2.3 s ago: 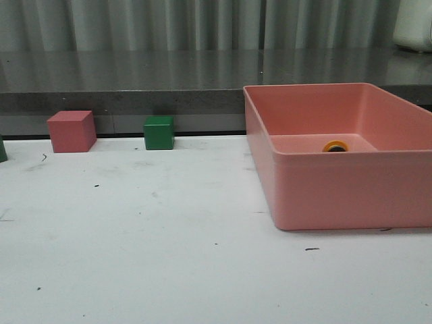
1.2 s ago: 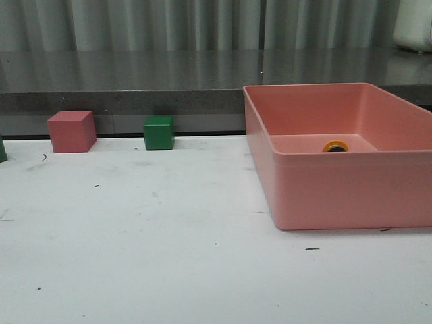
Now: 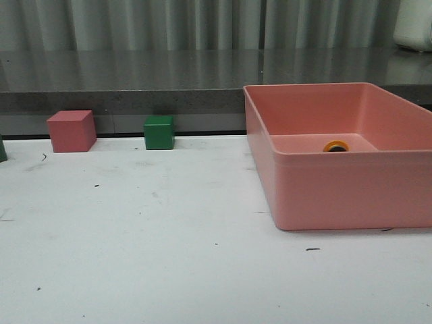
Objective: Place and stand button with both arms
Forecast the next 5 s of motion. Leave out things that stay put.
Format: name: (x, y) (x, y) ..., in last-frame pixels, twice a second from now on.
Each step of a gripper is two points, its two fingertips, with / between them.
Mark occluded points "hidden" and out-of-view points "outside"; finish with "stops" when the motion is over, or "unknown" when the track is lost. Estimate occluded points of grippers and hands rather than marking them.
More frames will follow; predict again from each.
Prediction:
yellow-capped push button: (340, 167) (340, 167) (340, 167) (340, 167) (340, 167) (345, 166) (352, 126) (265, 129) (156, 146) (113, 166) (114, 189)
robot's right gripper: outside outside outside (350, 66)/(400, 74) (326, 143)/(371, 147) (333, 156)/(357, 158) (334, 127)/(359, 129) (283, 21)/(310, 25) (92, 98)/(125, 101) (97, 193)/(127, 195) (85, 185)/(130, 189)

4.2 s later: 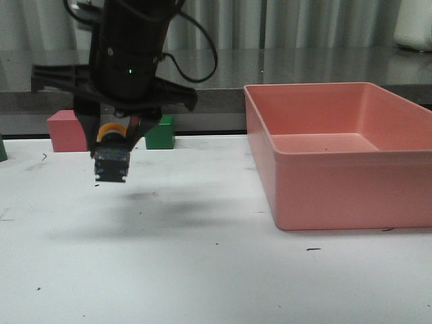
yellow-capped push button: (112, 153) (113, 176) (114, 199) (115, 203) stops
robot's left gripper: outside outside outside outside outside outside outside outside (22, 83)/(81, 71) (78, 161)/(132, 156) (89, 199)/(139, 198)
robot's right gripper: (91, 143)/(123, 145) (95, 191)/(125, 193) (77, 146)/(122, 152) (129, 80)/(129, 80) (349, 60)/(349, 60) outside outside stops

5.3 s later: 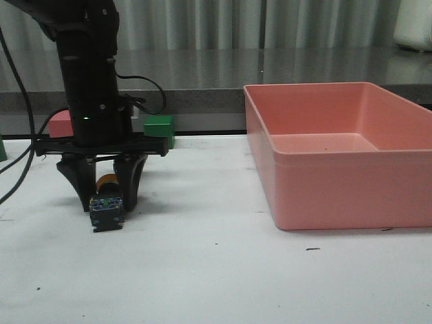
yellow-capped push button: (107, 203) (109, 190) (97, 139) (84, 88) (115, 115) (128, 140) (129, 158) (128, 165) (130, 170) stops
robot's left gripper: (97, 208)/(128, 208) (105, 194)/(128, 194) (93, 109)/(115, 109) (85, 77)/(106, 77) (118, 107)/(137, 110) (137, 138)/(154, 142) (130, 156)/(148, 159) (127, 155)/(150, 160) (129, 134)/(157, 139) (64, 51)/(102, 58) outside

